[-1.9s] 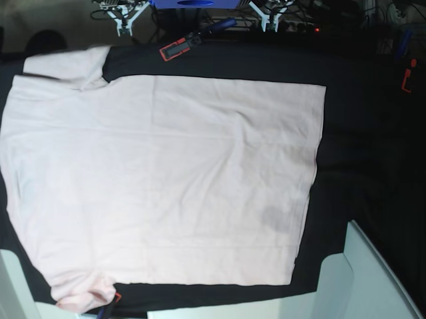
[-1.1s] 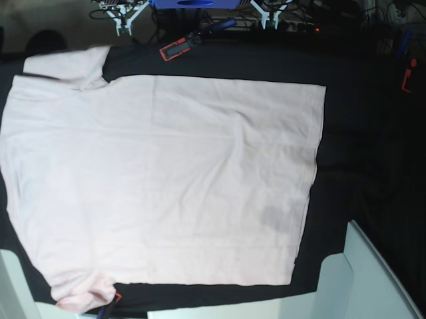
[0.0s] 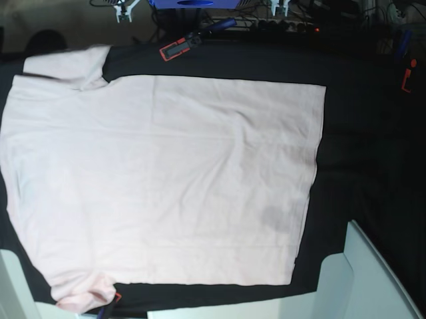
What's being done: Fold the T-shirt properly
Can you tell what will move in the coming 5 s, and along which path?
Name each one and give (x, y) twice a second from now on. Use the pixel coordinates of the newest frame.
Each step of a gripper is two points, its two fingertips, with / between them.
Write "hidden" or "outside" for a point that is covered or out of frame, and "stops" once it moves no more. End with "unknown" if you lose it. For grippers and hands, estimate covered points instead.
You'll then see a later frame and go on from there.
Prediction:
robot's left gripper: outside outside (341, 33)/(341, 33) (354, 89)/(354, 89) (355, 96)/(355, 96) (356, 94)/(355, 94) (355, 94)/(355, 94) (355, 93)/(355, 93) (355, 94)/(355, 94) (356, 94)/(350, 95) (344, 85)/(327, 88)
robot's right gripper: outside outside (41, 40)/(40, 40) (19, 78)/(18, 78) (31, 83)/(11, 78) (38, 71)/(21, 60) (32, 71)/(16, 61) (34, 82)/(17, 73) (48, 80)/(33, 71) (44, 72)/(43, 71) (45, 72)/(44, 71)

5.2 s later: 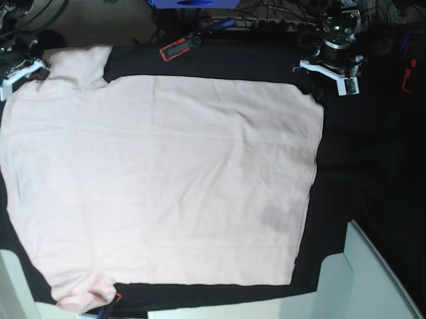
pale pink T-shirt: (153, 177) (153, 177) (153, 177) (153, 177) (153, 177) (153, 177) (153, 177) (153, 177) (153, 176) (156, 173) (164, 167)
robot's left gripper: (331, 90)/(313, 92) (329, 85)/(310, 86) (332, 90)/(311, 91) (326, 92)/(311, 96) (327, 81)/(303, 87) (342, 81)/(321, 90) (323, 95)/(300, 102) (311, 96)/(304, 98) (308, 94)/(307, 94) (314, 89)/(313, 90) (337, 86)/(336, 86)
robot's right gripper: (47, 73)/(47, 73) (61, 79)/(60, 79) (61, 79)/(60, 79) (61, 80)/(60, 79) (59, 80)/(58, 79) (59, 80)/(58, 79) (59, 79)/(58, 79) (59, 79)/(58, 79) (59, 79)/(58, 79) (37, 63)/(36, 63) (27, 66)/(26, 66)

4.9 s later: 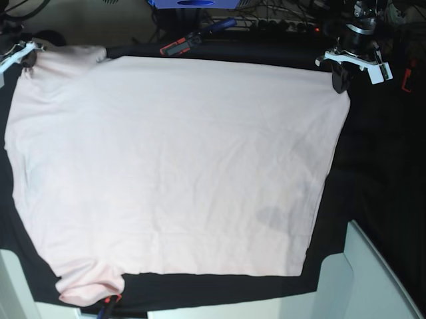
pale pink T-shirt: (165, 165) (162, 174) (158, 183) (155, 191) (155, 193) (156, 196) stops
robot's left gripper: (338, 86)/(337, 86) (336, 90)/(335, 90) (335, 125)/(334, 126) (335, 155)/(334, 155) (327, 166)/(326, 167) (320, 169)/(318, 169) (313, 196)/(307, 200) (336, 204)/(325, 210) (353, 126)/(343, 131) (359, 106)/(349, 111) (359, 106)/(349, 112)
robot's right gripper: (32, 61)/(31, 61) (16, 86)/(15, 86) (16, 109)/(15, 109) (24, 130)/(23, 130) (24, 141)/(23, 141) (30, 157)/(29, 157) (34, 167)/(27, 166) (8, 137)/(2, 135) (17, 126)/(4, 118) (24, 123)/(12, 115) (23, 126)/(14, 120)

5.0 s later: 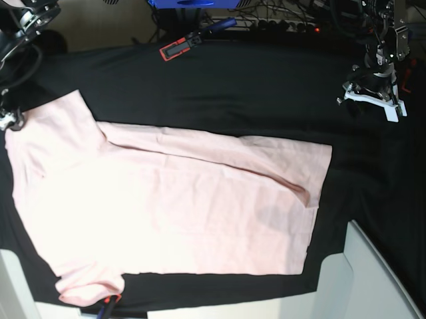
robot's left gripper: (359, 106)/(349, 112) (355, 99)/(345, 105) (356, 100)/(346, 106) (351, 97)/(341, 102) (350, 96)/(340, 102) (350, 96)/(341, 102) (351, 97)/(341, 102) (352, 97)/(343, 102) stops
robot's right gripper: (23, 126)/(14, 120) (26, 129)/(26, 129) (28, 167)/(28, 166) (39, 195)/(39, 194) (44, 211)/(44, 211) (47, 203)/(38, 198) (70, 147)/(58, 141) (91, 145)/(79, 139) (94, 158)/(82, 151) (95, 168)/(94, 168) (111, 188)/(111, 188)

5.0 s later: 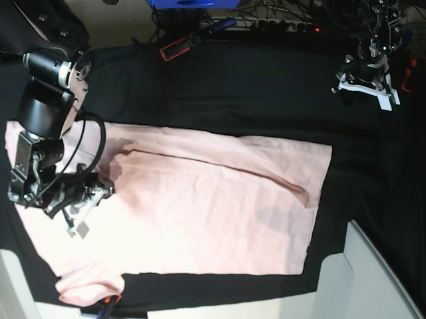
robot's left gripper: (353, 94)/(343, 100) (351, 98)/(341, 103) (331, 163)/(320, 167) (375, 195)/(363, 198) (382, 202)/(354, 202) (350, 206)/(338, 181) (300, 150)/(297, 145) (364, 146)/(362, 146) (370, 110)/(358, 110) (361, 104)/(348, 104) (356, 102)/(343, 103)
robot's right gripper: (111, 188)/(111, 188) (128, 190)/(114, 191) (84, 186)/(74, 189) (59, 149)/(49, 150) (62, 148)/(52, 149) (64, 138)/(54, 139) (64, 139)/(54, 140) (30, 129)/(20, 125) (29, 125)/(19, 113) (27, 140)/(19, 122) (29, 144)/(21, 127)

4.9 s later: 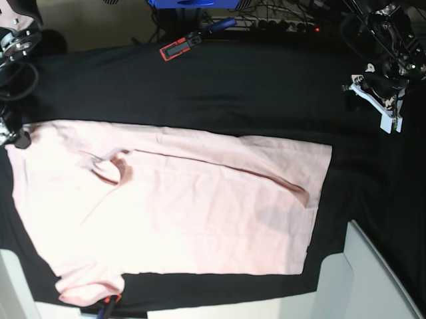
pale pink T-shirt: (158, 201) (158, 201) (158, 201) (158, 201) (158, 201) (158, 201) (158, 201) (158, 201) (164, 197) (164, 182) (164, 166)
robot's left gripper: (359, 104)/(346, 104) (355, 103)/(343, 103) (337, 110)/(324, 111) (350, 140)/(337, 144) (346, 147)/(334, 153) (342, 154)/(330, 161) (327, 157)/(316, 164) (321, 157)/(318, 159) (332, 151)/(331, 152) (336, 134)/(335, 134) (341, 110)/(340, 110)
robot's right gripper: (28, 144)/(20, 127) (27, 137)/(25, 131) (34, 132)/(34, 132) (34, 131)/(34, 131) (36, 129)/(36, 129) (36, 128)/(36, 128) (36, 127)/(36, 127) (36, 127)/(36, 127) (34, 125)/(34, 125) (19, 118)/(18, 117) (22, 92)/(22, 91)

